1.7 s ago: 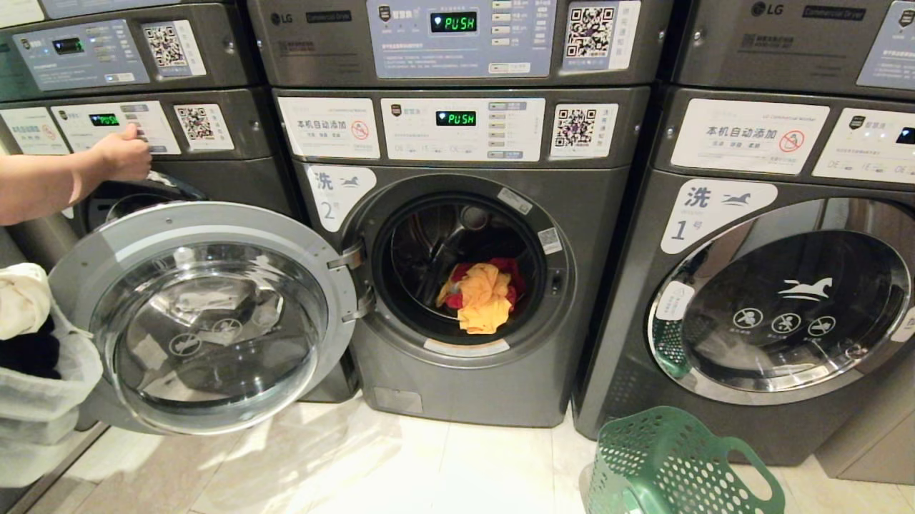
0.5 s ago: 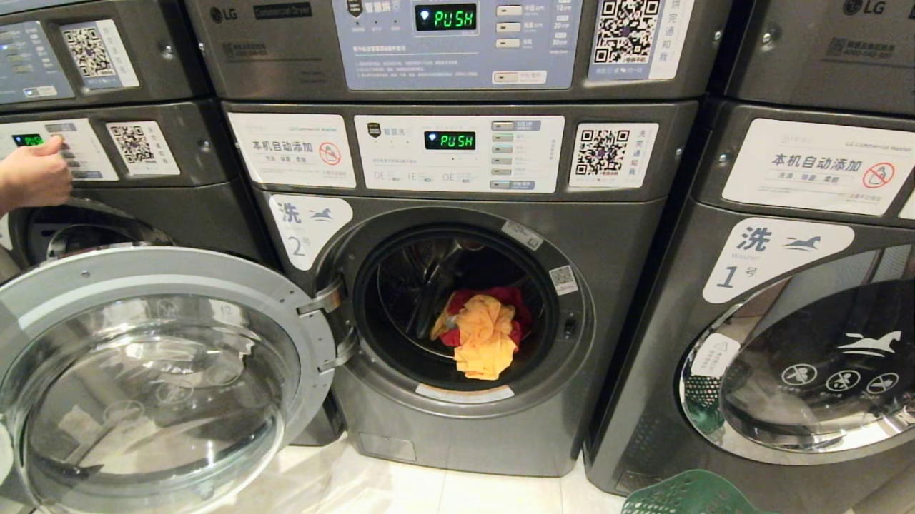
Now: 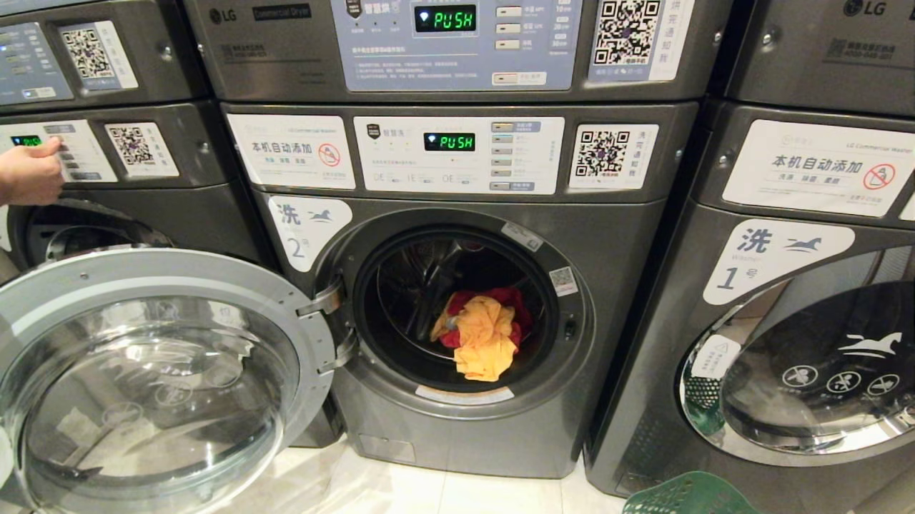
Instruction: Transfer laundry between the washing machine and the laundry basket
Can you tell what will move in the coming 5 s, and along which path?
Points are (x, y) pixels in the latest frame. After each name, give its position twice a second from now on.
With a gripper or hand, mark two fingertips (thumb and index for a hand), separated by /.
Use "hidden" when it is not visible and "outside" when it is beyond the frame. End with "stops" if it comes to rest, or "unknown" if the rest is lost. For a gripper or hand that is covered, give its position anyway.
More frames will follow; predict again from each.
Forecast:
round glass washer door: (150, 385) (150, 385) (152, 388) (155, 396) (162, 404) (173, 404) stops
human hand: (59, 138)/(59, 157) (59, 141)/(49, 158) (67, 146)/(54, 163) (89, 160)/(77, 176) (119, 182)/(106, 194) (125, 186)/(114, 198) (124, 183)/(117, 196) stops
robot's left gripper: outside outside outside outside outside outside outside outside outside (100, 177)/(104, 178) (119, 205)/(123, 205)
robot's right gripper: outside outside outside outside outside outside/(675, 402) outside outside outside outside outside

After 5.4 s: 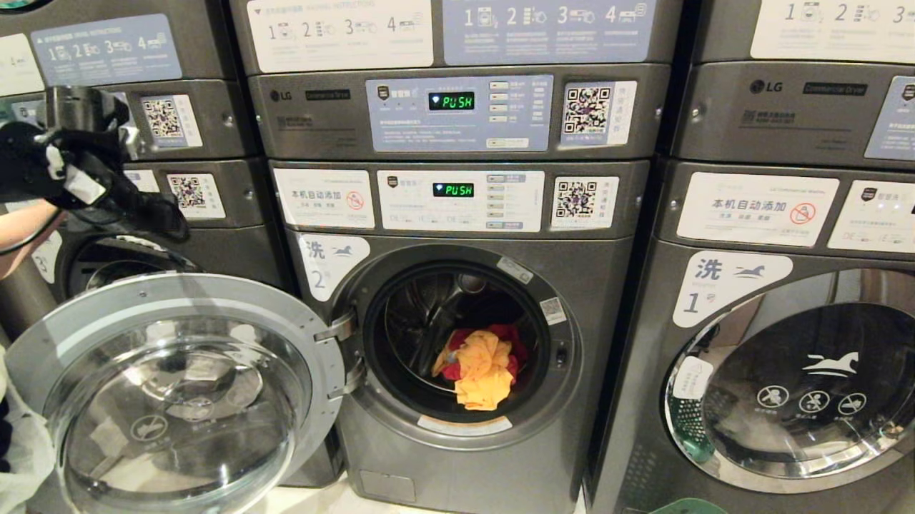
round glass washer door: (173, 404) (173, 404) (173, 404) (173, 404) (168, 412) (167, 422) (171, 431) (178, 437) (186, 441) (198, 445) (221, 450)
human hand: (114, 180)/(114, 193) (102, 180)/(107, 192) (93, 182)/(105, 189) (97, 176)/(108, 187) (97, 182)/(109, 191) (97, 191)/(109, 196) (97, 201)/(111, 200) (97, 210)/(113, 204) (97, 223)/(116, 209) (98, 235)/(119, 213) (104, 240)/(123, 215)
robot's left gripper: (145, 226)/(148, 226) (158, 235)/(161, 235) (163, 245)/(165, 245) (167, 263)/(170, 263) (166, 277)/(169, 277) (169, 289)/(172, 288) (181, 287)/(184, 287) (195, 290)/(198, 289) (196, 295)/(199, 294) (208, 298)/(210, 297) (225, 296)/(228, 295)

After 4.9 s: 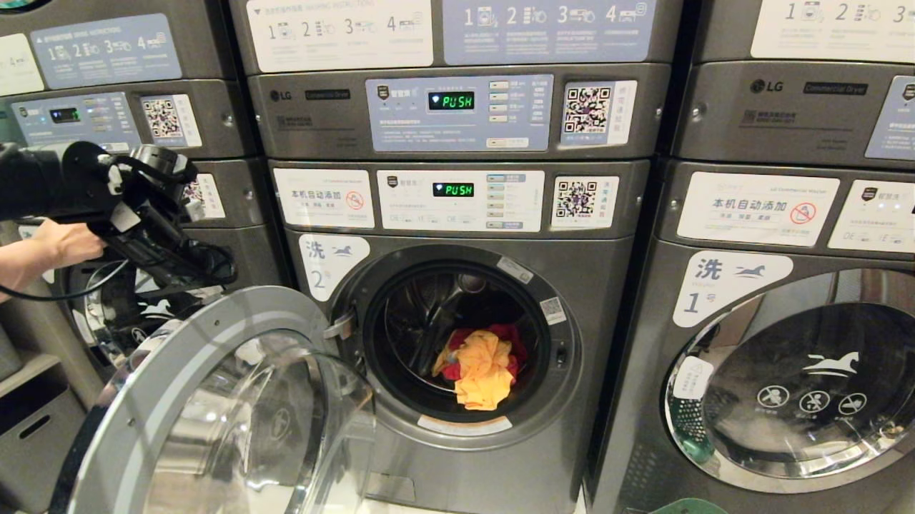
round glass washer door: (214, 450) (237, 452) (282, 453) (358, 440) (416, 417) (448, 387) (454, 372) (445, 386) (436, 401) (401, 424) (393, 428)
human hand: (103, 241)/(122, 214) (108, 235)/(126, 215) (117, 227)/(127, 216) (121, 223)/(130, 216) (114, 233)/(134, 216) (116, 234)/(133, 215) (112, 239)/(127, 212) (115, 244)/(133, 214) (119, 248)/(139, 217) stops
robot's left gripper: (217, 296)/(220, 296) (239, 294)/(242, 293) (256, 294)/(258, 294) (283, 296)/(285, 295) (350, 295)/(352, 295) (374, 260)/(376, 260) (264, 238)/(267, 237) (67, 365)/(72, 363) (174, 339)/(178, 337) (317, 264)/(320, 263) (294, 323)/(297, 322)
robot's right gripper: outside outside outside outside outside outside outside (762, 384)/(763, 382) (535, 481)/(536, 478) (461, 450)/(462, 448) (444, 460)/(446, 458)

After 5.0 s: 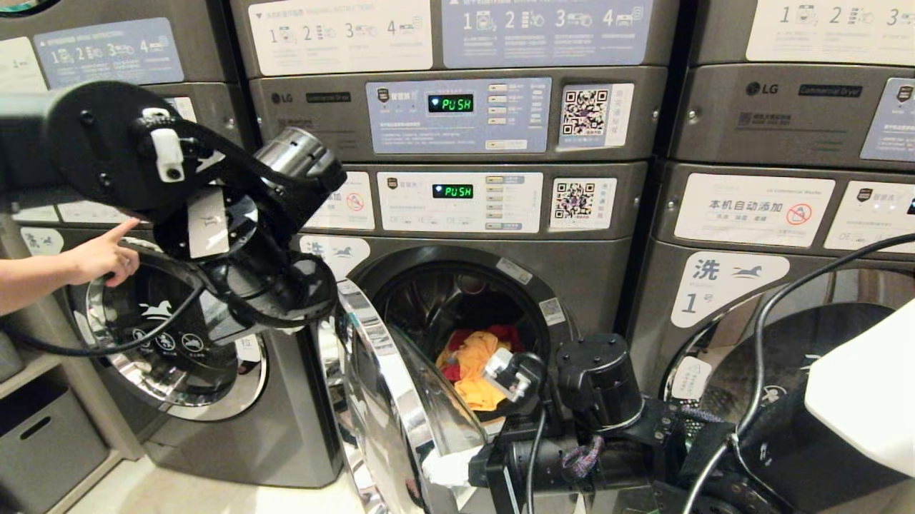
round glass washer door: (393, 428) (402, 424) (411, 419) (435, 401) (448, 387) (451, 378) (453, 369) (453, 361) (453, 358) stops
human hand: (117, 251)/(137, 220) (117, 251)/(137, 219) (117, 250)/(137, 217) outside outside (118, 250)/(137, 216) (86, 309)/(103, 282) (29, 407)/(44, 393) outside outside outside
robot's left gripper: (294, 323)/(297, 322) (291, 320)/(294, 319) (357, 319)/(359, 318) (404, 332)/(406, 331) (414, 315)/(416, 314) (386, 285)/(389, 284) (349, 290)/(352, 289) (176, 300)/(179, 298) outside outside outside
robot's right gripper: (444, 460)/(446, 458) (454, 443)/(455, 442) (477, 461)/(478, 459) (497, 442)/(499, 440) (506, 411)/(508, 410) (544, 382)/(546, 382) (551, 374)/(553, 374) (544, 361)/(545, 360) (549, 358)/(550, 357) (560, 357)/(562, 357) (558, 356)/(560, 356)

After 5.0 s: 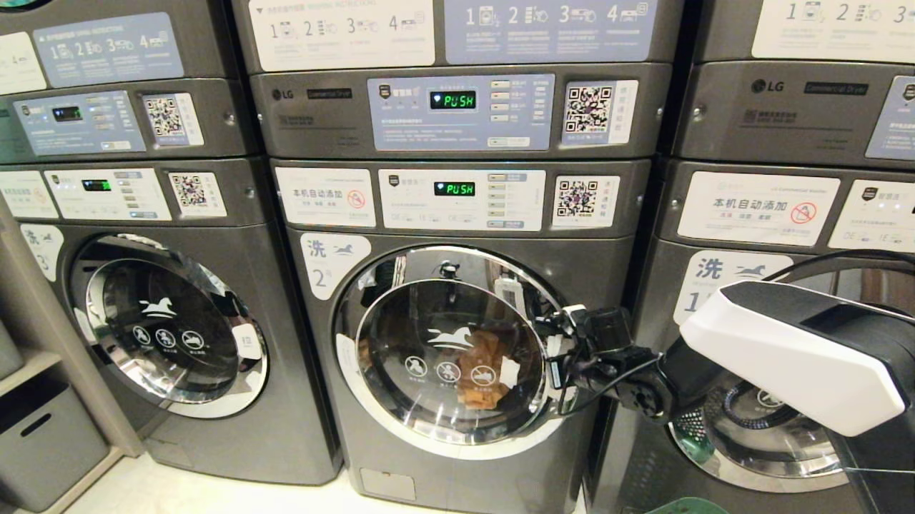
robot's right gripper: (558, 356)/(560, 356) (557, 356)/(559, 356) (561, 345)/(563, 345) (571, 342)/(573, 342) (593, 365)/(595, 364) (735, 411)/(738, 410) outside outside outside outside outside

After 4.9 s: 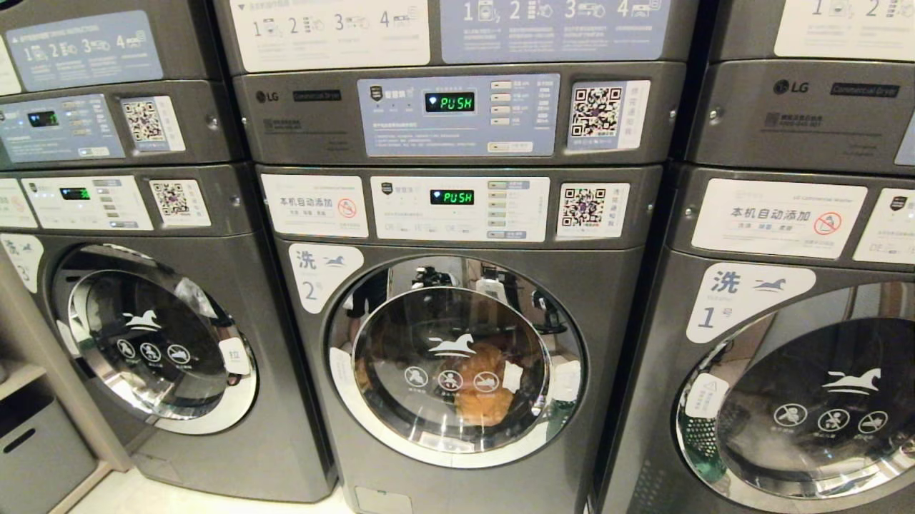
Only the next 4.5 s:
robot's right gripper: outside outside outside outside (708, 142)/(710, 140) (520, 188)/(522, 187) (505, 175)/(507, 174) (503, 191)/(505, 190) (512, 188)/(514, 187) (511, 194)/(513, 193)

